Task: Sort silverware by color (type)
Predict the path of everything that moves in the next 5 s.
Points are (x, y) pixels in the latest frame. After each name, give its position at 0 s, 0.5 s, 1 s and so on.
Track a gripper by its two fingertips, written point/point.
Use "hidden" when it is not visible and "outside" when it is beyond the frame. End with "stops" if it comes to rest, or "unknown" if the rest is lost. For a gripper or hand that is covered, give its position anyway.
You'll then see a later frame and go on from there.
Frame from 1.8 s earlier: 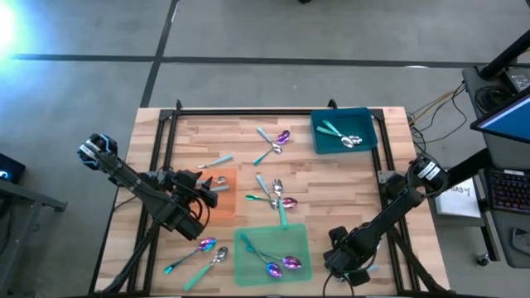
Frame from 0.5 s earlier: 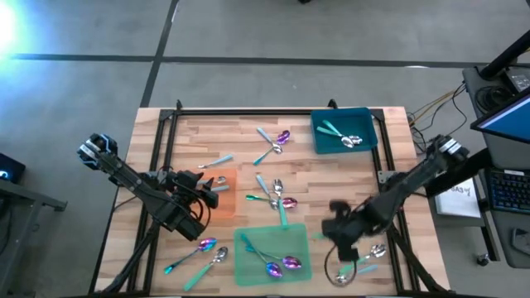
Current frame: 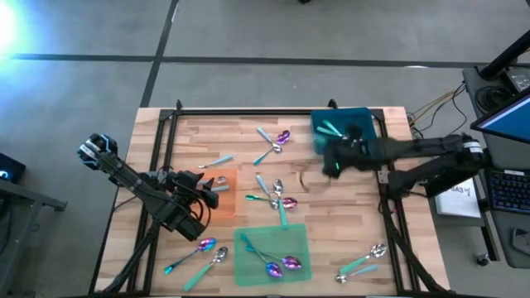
mint-handled silver spoon: (341, 157) (342, 144) (343, 135) (346, 141) stops
mint-handled silver spoon: (340, 135) (340, 134) (340, 132) hidden hidden hidden hidden (342, 124) stops
iridescent spoon: (191, 255) (191, 255) (191, 255) (191, 255) (191, 255) (192, 253) (198, 241) (208, 219) (224, 189) (240, 192) (244, 183)
robot's left gripper: (205, 173)/(213, 177) (206, 174)/(214, 178) (209, 178)/(218, 184) (214, 203)/(220, 210) (187, 244)/(193, 251) (189, 254)/(194, 261) (192, 251)/(192, 251) (217, 206)/(217, 206) (226, 185)/(226, 185) (243, 190)/(243, 190) (247, 181)/(247, 181)
robot's right gripper: (330, 146)/(331, 144) (340, 123)/(341, 122) (336, 126)/(341, 120) (326, 139)/(330, 135) (322, 145)/(326, 140) (321, 146)/(326, 142) (320, 148)/(324, 144) (294, 163)/(296, 158) (270, 189)/(271, 183) (256, 194)/(257, 189) (248, 194)/(249, 188)

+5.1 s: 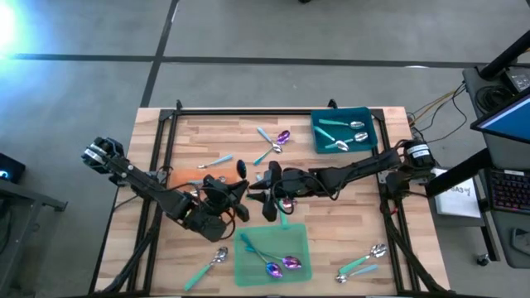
iridescent spoon: (244, 182) (248, 182) (250, 184) (260, 193) hidden (282, 249) hidden hidden (275, 261) (267, 254) (267, 254)
light green tray: (272, 254) (272, 254) (272, 254) (272, 254) (272, 264) stops
iridescent spoon: (263, 257) (263, 257) (263, 257) (263, 257) (266, 265) (267, 272) stops
robot's left gripper: (248, 180)/(248, 180) (253, 182)/(254, 182) (254, 183)/(255, 185) (255, 188)/(260, 194) (259, 201)/(262, 208) (256, 200)/(260, 207) (247, 192)/(250, 200) (239, 186)/(242, 193) (237, 186)/(241, 194) (235, 201)/(237, 208) (249, 196)/(249, 204)
robot's right gripper: (247, 194)/(248, 188) (248, 191)/(248, 190) (248, 196)/(248, 196) (255, 193)/(255, 193) (264, 220)/(264, 220) (271, 249)/(271, 249) (277, 262)/(277, 262) (281, 268)/(281, 264) (283, 276)/(282, 269) (292, 256)/(293, 251) (294, 215)/(295, 212)

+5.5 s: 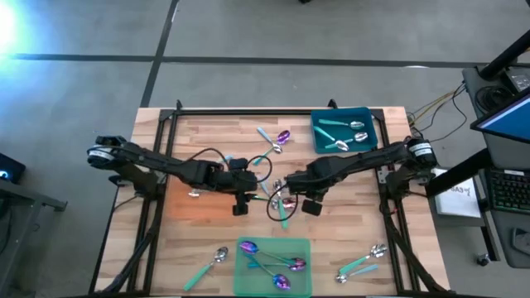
small blue-handled spoon: (267, 191) (267, 191) (267, 191) (267, 191) (266, 191) (266, 189) (267, 185) (254, 187) (237, 192) (223, 199) (219, 203)
mint-handled silver spoon: (281, 203) (281, 203) (281, 203) (281, 203) (282, 203) (284, 199) (290, 190) (289, 188) stops
iridescent spoon: (272, 200) (272, 200) (272, 200) (272, 200) (272, 200) (274, 197) (278, 192) (277, 190) stops
robot's left gripper: (256, 186)/(256, 194) (259, 188)/(259, 195) (263, 183)/(263, 189) (264, 182)/(262, 188) (264, 179)/(262, 185) (264, 183)/(262, 188) (261, 184)/(261, 185) (257, 165)/(257, 166) (233, 177)/(233, 179) (210, 199)/(210, 201) (205, 212)/(206, 219)

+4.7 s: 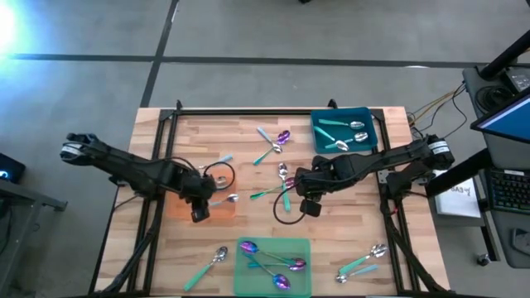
mint-handled silver spoon: (206, 268) (206, 268) (206, 268) (206, 268) (206, 268) (206, 268) hidden (234, 202) (251, 191) (257, 188) (260, 184)
robot's left gripper: (206, 201)/(207, 206) (205, 225)/(205, 232) (199, 255)/(201, 263) (204, 269)/(206, 276) (200, 263)/(204, 270) (199, 262)/(200, 264) (208, 240)/(209, 241) (237, 198)/(238, 200) (256, 188)/(257, 189) (259, 185)/(260, 187) (262, 184)/(263, 185)
robot's right gripper: (305, 191)/(306, 187) (305, 191)/(306, 187) (304, 191)/(306, 187) (303, 191)/(305, 187) (303, 192)/(305, 187) (303, 191)/(305, 187) (303, 192)/(305, 188) (269, 203)/(270, 198) (257, 207)/(257, 202) (255, 202)/(255, 197) (254, 201)/(254, 196)

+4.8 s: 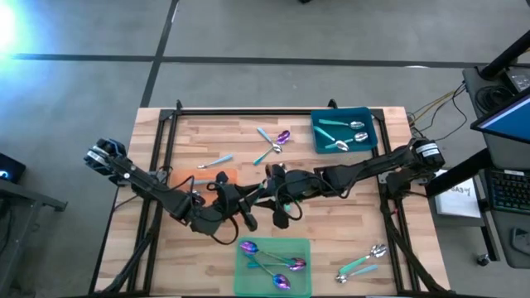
mint-handled silver spoon: (261, 185) (259, 183) (260, 177) (260, 175) (260, 173) (260, 172) (263, 173) (266, 176) (302, 158) (325, 145) (333, 139)
robot's left gripper: (263, 184)/(264, 186) (259, 181)/(260, 182) (260, 177)/(261, 178) (258, 175)/(259, 176) (260, 173)/(261, 174) (260, 172)/(261, 173) (263, 173)/(264, 175) (264, 176)/(265, 177) (253, 173)/(254, 176) (243, 155)/(245, 158) (236, 151)/(238, 154)
robot's right gripper: (254, 201)/(254, 197) (256, 199)/(256, 194) (253, 194)/(254, 189) (255, 188)/(255, 183) (254, 188)/(255, 183) (256, 189)/(257, 178) (251, 189)/(252, 178) (255, 185)/(255, 183) (296, 156)/(296, 155) (341, 119)/(341, 119) (350, 130)/(351, 130)

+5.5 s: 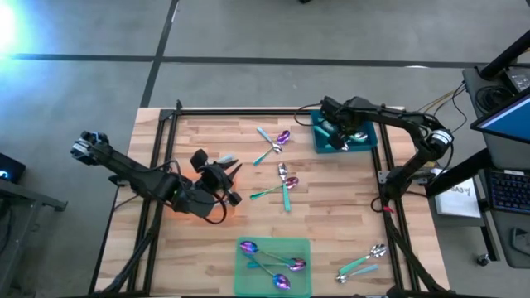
small blue-handled spoon: hidden hidden (219, 204) (219, 204) (217, 207) (204, 206) stops
small blue-handled spoon: (216, 162) (216, 162) (216, 162) (216, 162) (215, 162) (216, 146) (216, 141) stops
robot's left gripper: (239, 160)/(241, 162) (239, 162)/(241, 165) (223, 153)/(225, 155) (216, 160)/(218, 162) (215, 168)/(216, 169) (219, 149)/(221, 151) (218, 144)/(220, 145) (212, 142)/(214, 144) (212, 141)/(214, 143) (213, 143)/(215, 144) (214, 147)/(214, 147)
robot's right gripper: (346, 134)/(351, 130) (332, 137)/(337, 132) (323, 151)/(326, 145) stops

